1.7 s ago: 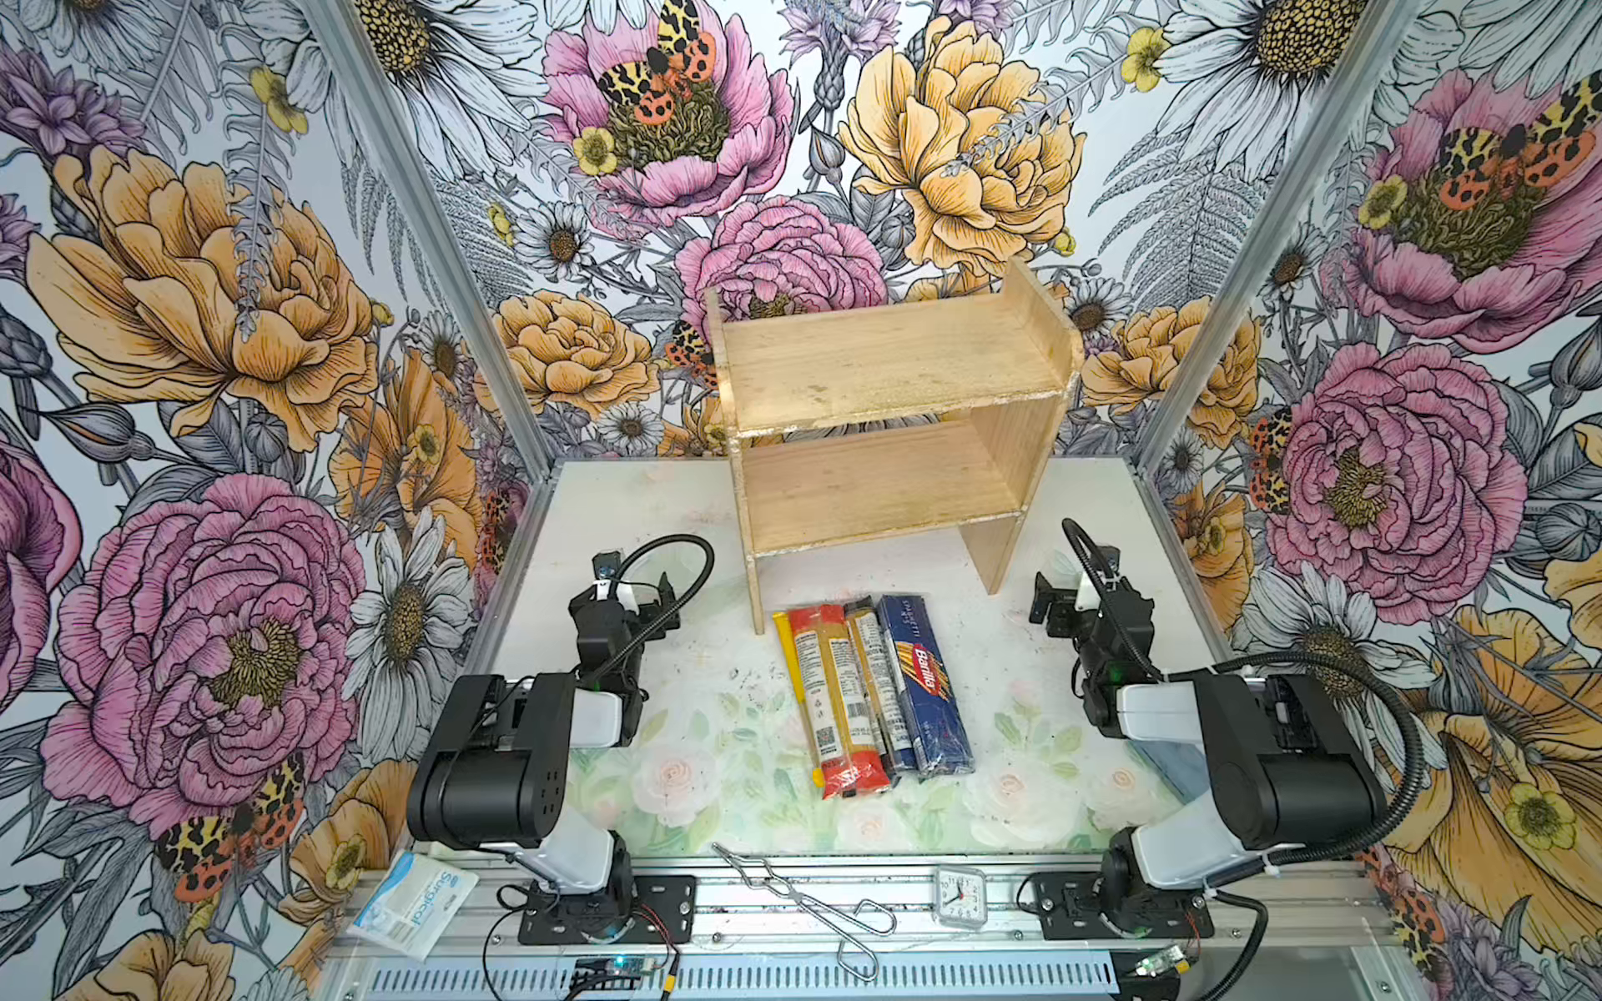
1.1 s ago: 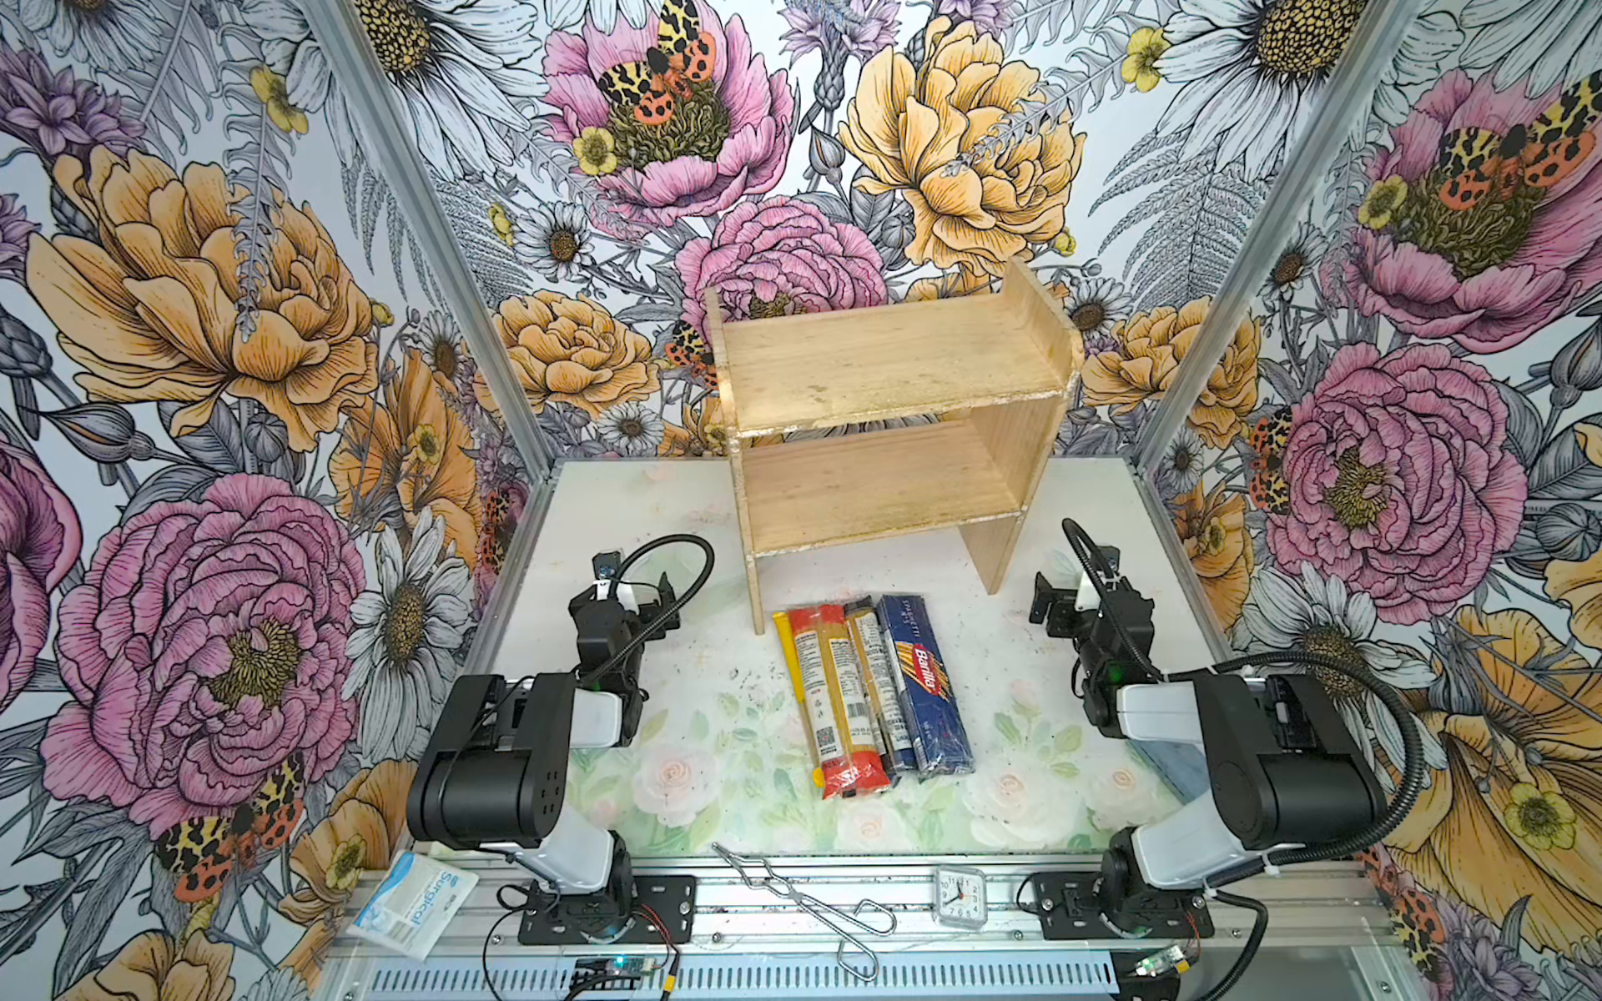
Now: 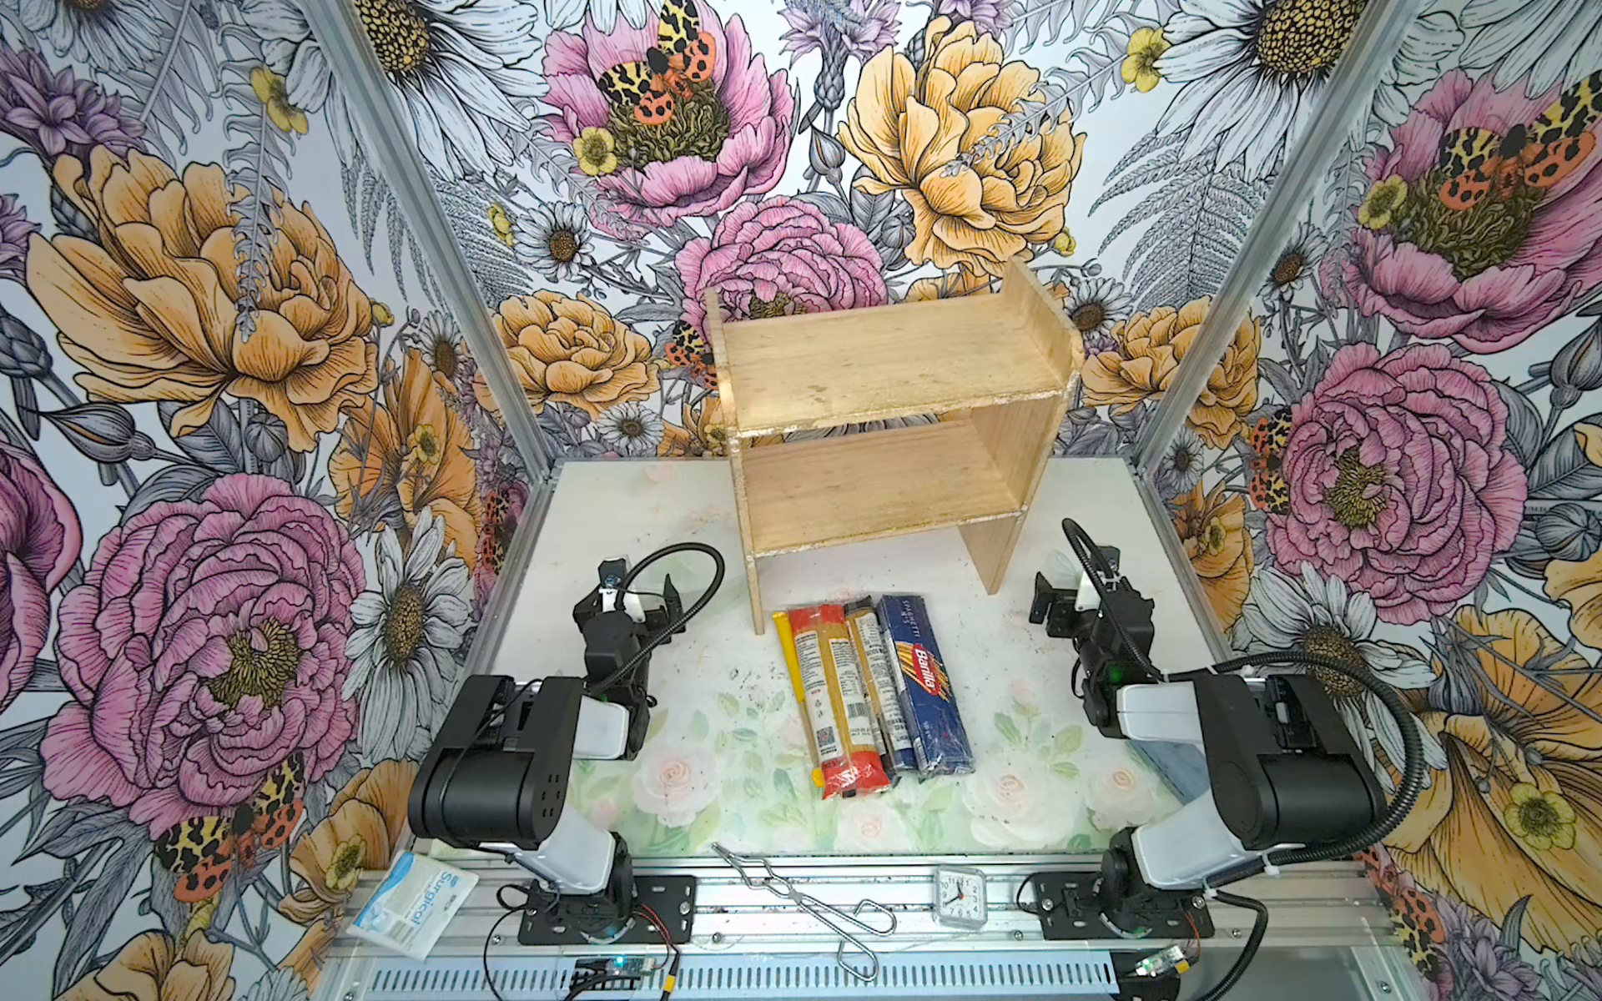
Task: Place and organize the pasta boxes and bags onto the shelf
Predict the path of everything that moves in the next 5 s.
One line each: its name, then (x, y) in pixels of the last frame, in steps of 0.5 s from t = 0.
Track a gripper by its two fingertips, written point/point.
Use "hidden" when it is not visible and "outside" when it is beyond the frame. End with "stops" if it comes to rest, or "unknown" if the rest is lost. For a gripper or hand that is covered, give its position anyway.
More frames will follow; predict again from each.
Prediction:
blue Barilla spaghetti bag: (924, 683) (924, 683) (924, 683) (924, 683) (924, 683) (924, 683) (927, 683) (931, 683) (933, 685) (920, 648) (926, 590)
robot's left gripper: (605, 586)/(669, 579) (593, 564)/(663, 558) (655, 564)/(721, 565) (696, 621)/(759, 627) (668, 643)/(733, 645) stops
robot's right gripper: (1040, 576)/(1103, 581) (1041, 578)/(1103, 582) (1048, 537)/(1109, 541) (941, 644)/(990, 638) (909, 711)/(965, 702) (903, 704)/(957, 696) (906, 704)/(951, 697) (912, 703)/(944, 697) (920, 709)/(947, 702) (911, 678)/(935, 671) (921, 608)/(945, 602)

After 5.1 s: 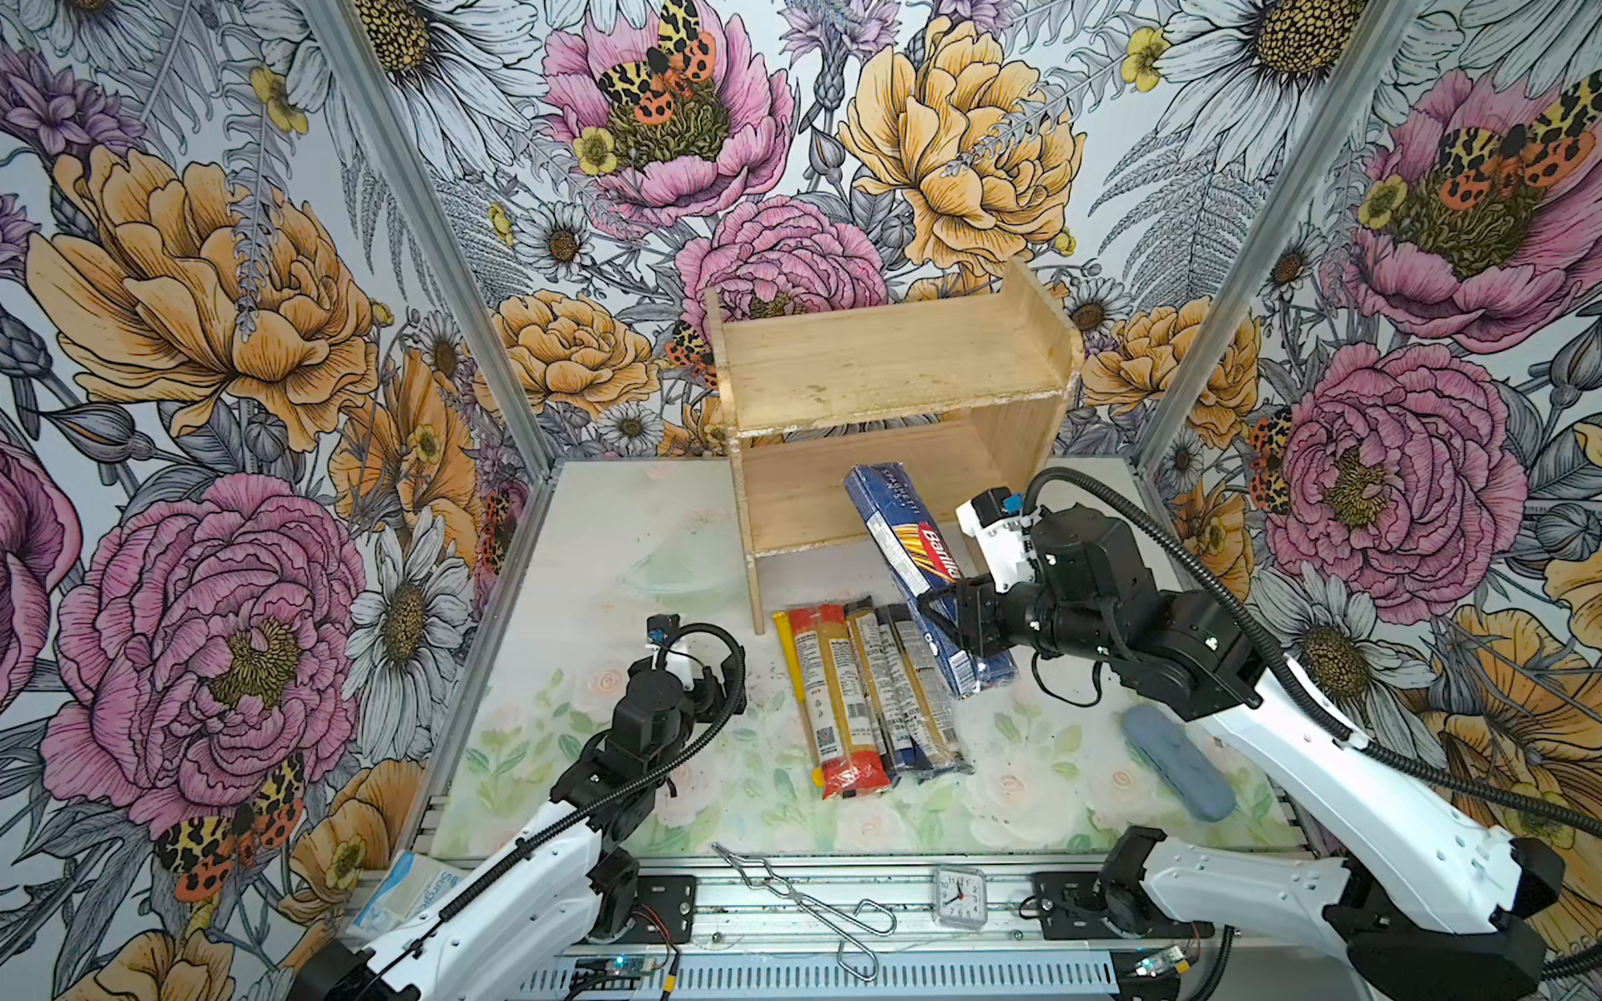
blue Barilla spaghetti bag: (929, 578) (904, 483) (847, 368) (829, 337) (820, 327) (811, 323) (802, 325) (797, 332) (798, 330) (798, 328) (798, 353)
robot's right gripper: (921, 602)/(945, 594) (900, 513)/(921, 503) (841, 396)/(867, 390) (822, 359)/(850, 355) (822, 349)/(851, 345) (795, 359)/(825, 354) (793, 361)/(823, 356) (796, 365)/(826, 359) (798, 364)/(828, 358) stops

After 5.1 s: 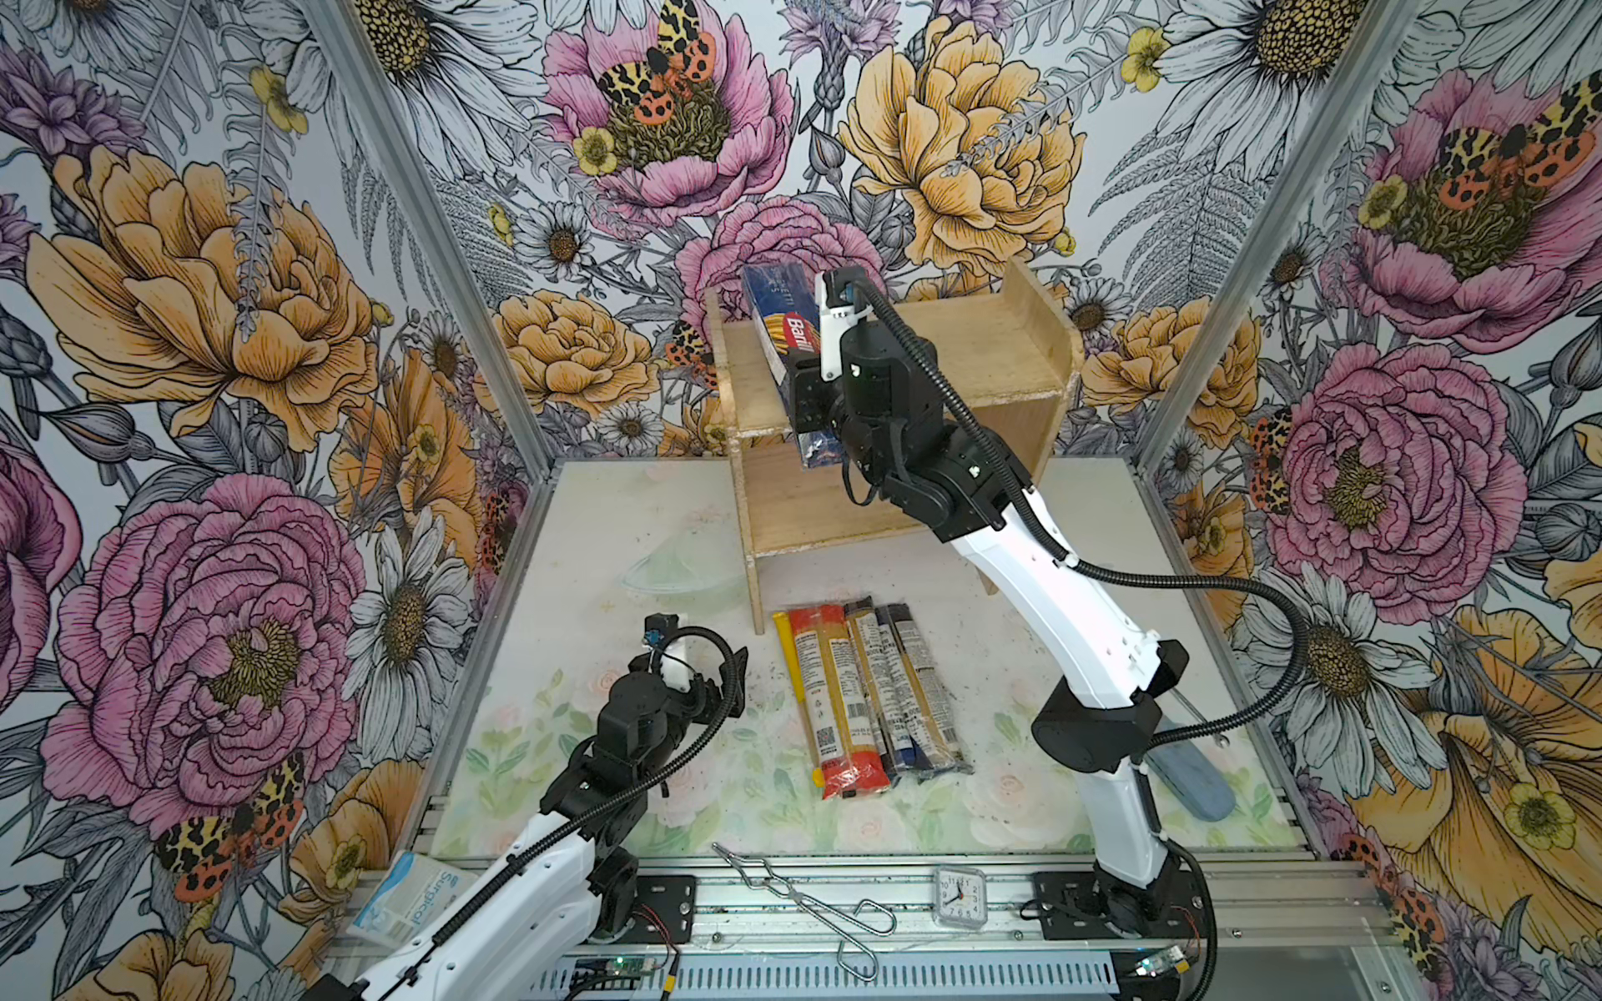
robot's right gripper: (796, 349)/(837, 342) (792, 338)/(839, 332) (834, 344)/(895, 324) (960, 535)/(1016, 514) (926, 667)/(981, 655) (882, 694)/(935, 682) (826, 730)/(884, 709) (808, 733)/(867, 712) (815, 731)/(863, 714) (826, 724)/(854, 715) (845, 723)/(863, 717)

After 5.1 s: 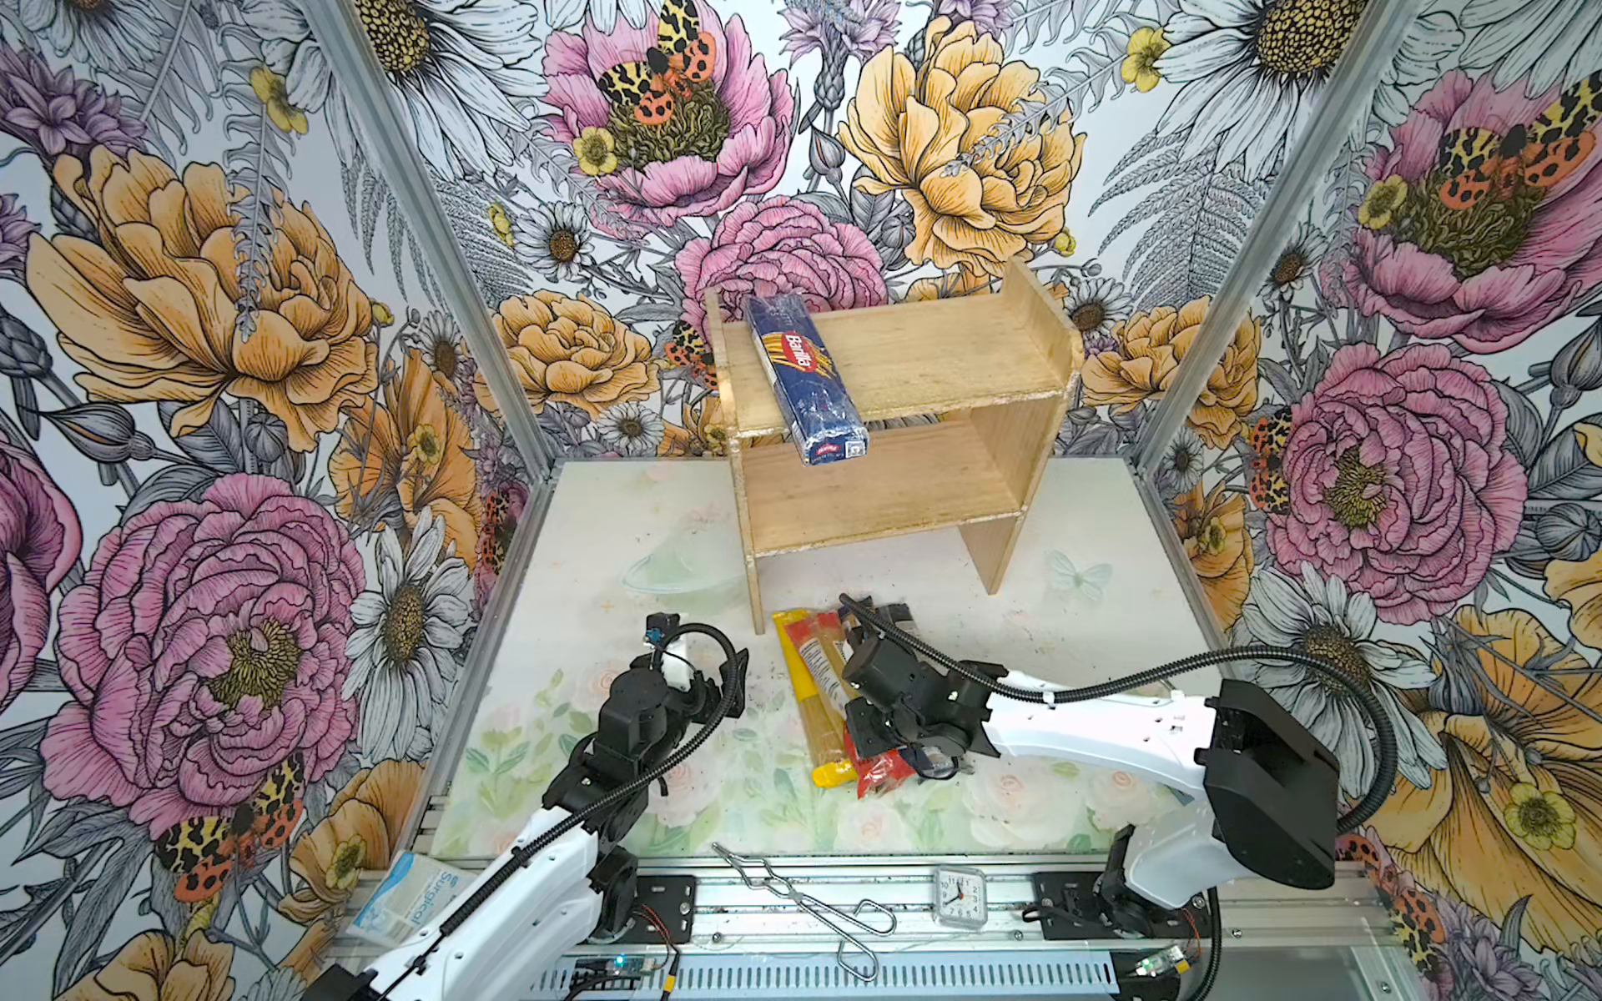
red spaghetti bag: (851, 701) (901, 699) (946, 678) (990, 625) (1017, 580) (1024, 549) (1039, 483) (1029, 403) (976, 352) (951, 347) (926, 341)
robot's right gripper: (850, 724)/(867, 718) (907, 717)/(923, 714) (950, 707)/(966, 702) (998, 656)/(1014, 650) (1026, 613)/(1044, 605) (1037, 588)/(1057, 581) (1046, 523)/(1068, 518) (1028, 435)/(1049, 433) (976, 388)/(995, 386) (955, 380)/(973, 378) (925, 374)/(943, 372)

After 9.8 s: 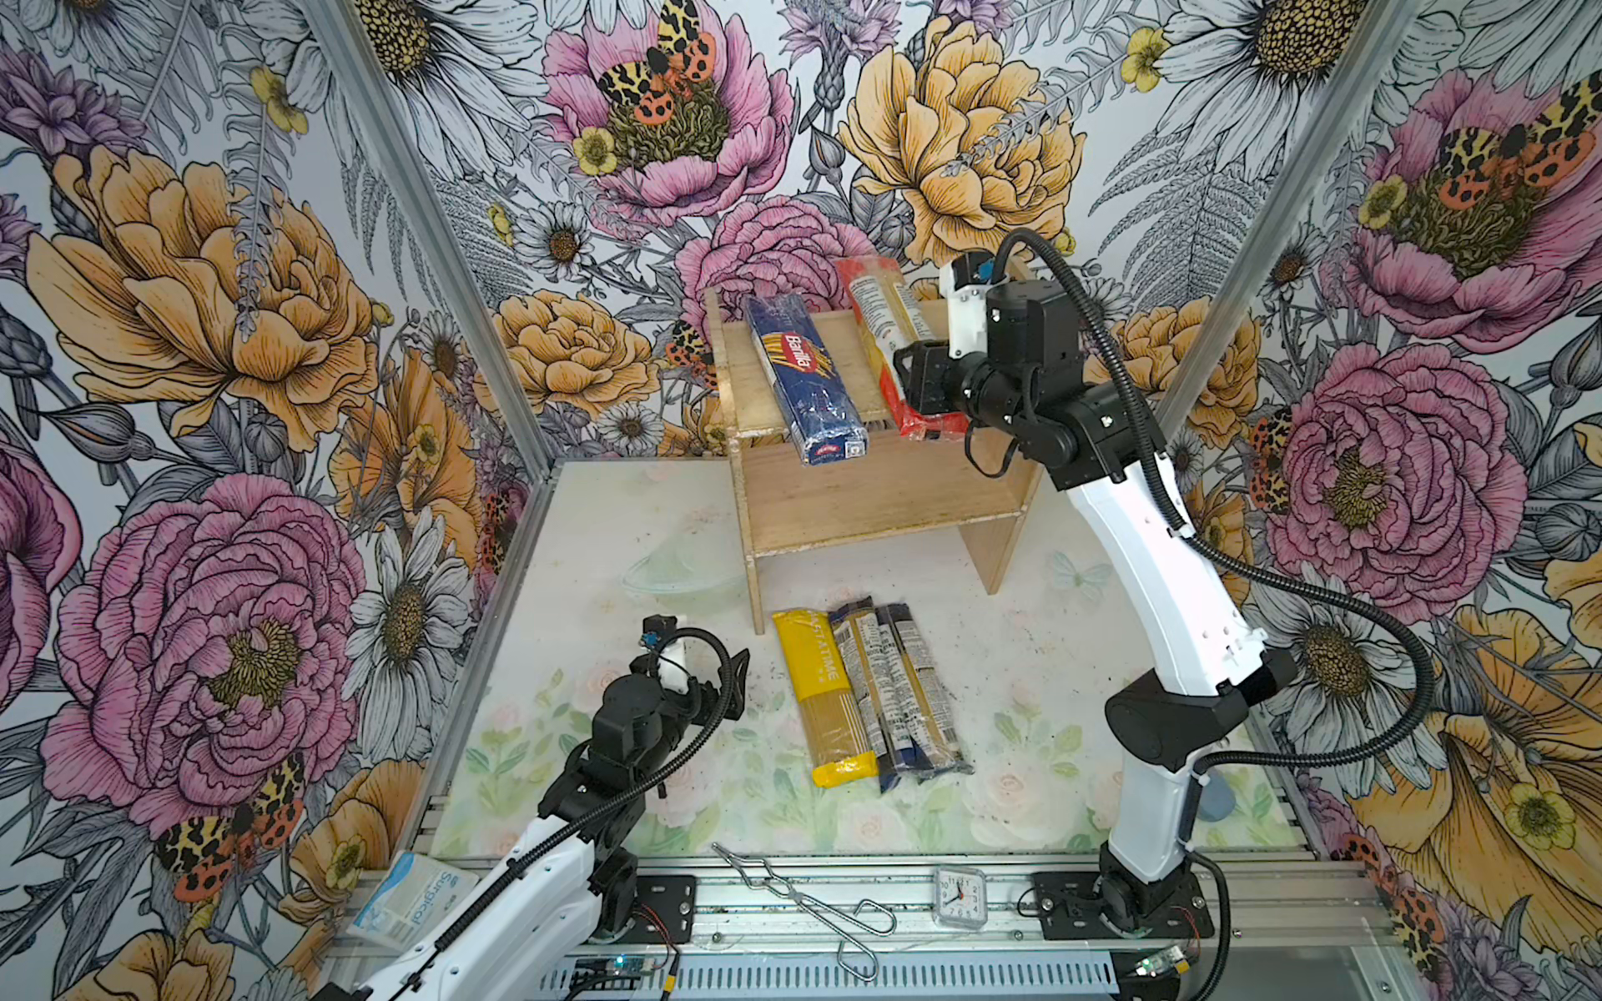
robot's right gripper: (900, 357)/(934, 355) (893, 358)/(935, 354) (882, 360)/(936, 351) (1001, 421)/(1060, 403) (972, 661)/(1022, 655) (947, 701)/(996, 700) (921, 709)/(968, 705) (881, 725)/(920, 715) (868, 727)/(900, 717) (863, 728)/(893, 718) (855, 730)/(887, 718)

